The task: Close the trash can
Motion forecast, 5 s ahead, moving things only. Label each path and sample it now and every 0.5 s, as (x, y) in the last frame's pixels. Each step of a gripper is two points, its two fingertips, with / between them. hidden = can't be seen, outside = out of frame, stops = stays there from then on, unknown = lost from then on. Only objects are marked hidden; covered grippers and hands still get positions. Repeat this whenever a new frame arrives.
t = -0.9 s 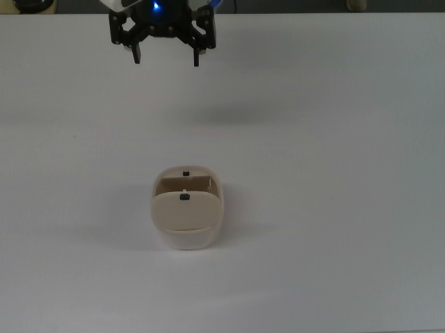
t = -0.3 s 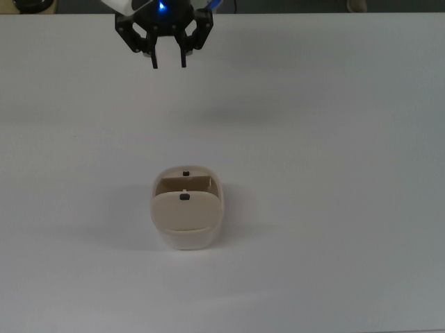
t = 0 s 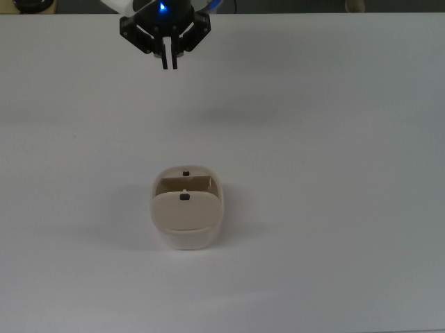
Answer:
beige trash can lid: (186, 211) (186, 211) (186, 211) (186, 211) (186, 210) (186, 201) (186, 197) stops
gripper: (166, 66)/(176, 66) (179, 107)/(180, 107) (179, 170)/(180, 170) (196, 214)/(196, 214) (191, 212)/(192, 212) (180, 184)/(181, 184) (170, 182)/(171, 182) (179, 170)/(179, 170) (181, 172)/(181, 172) (182, 181)/(182, 181) (189, 182)/(189, 182)

